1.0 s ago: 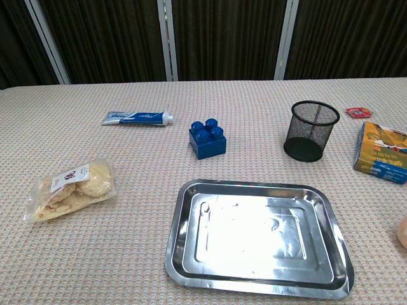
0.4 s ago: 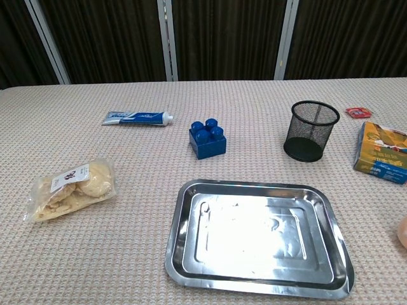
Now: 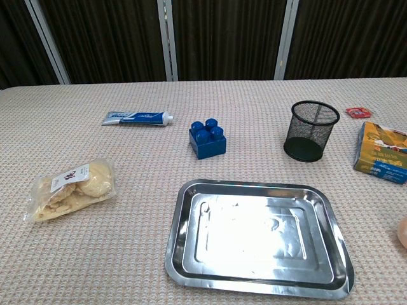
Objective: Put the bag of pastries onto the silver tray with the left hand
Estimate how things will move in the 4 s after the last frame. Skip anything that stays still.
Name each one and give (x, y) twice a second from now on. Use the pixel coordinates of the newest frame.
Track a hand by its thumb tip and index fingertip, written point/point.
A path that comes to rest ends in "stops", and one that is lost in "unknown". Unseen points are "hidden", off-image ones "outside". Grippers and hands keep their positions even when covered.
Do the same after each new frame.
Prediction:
clear bag of pastries: (72, 190) (72, 190) (72, 190) (85, 187) (117, 178) (178, 163) (260, 203) (272, 246) (272, 246)
left robot hand: outside outside (17, 207)/(64, 140) (64, 212)/(103, 155) (107, 193)/(129, 154) (165, 180)/(186, 136) (235, 207)/(262, 153) (188, 197)/(222, 114) (65, 166)/(97, 92)

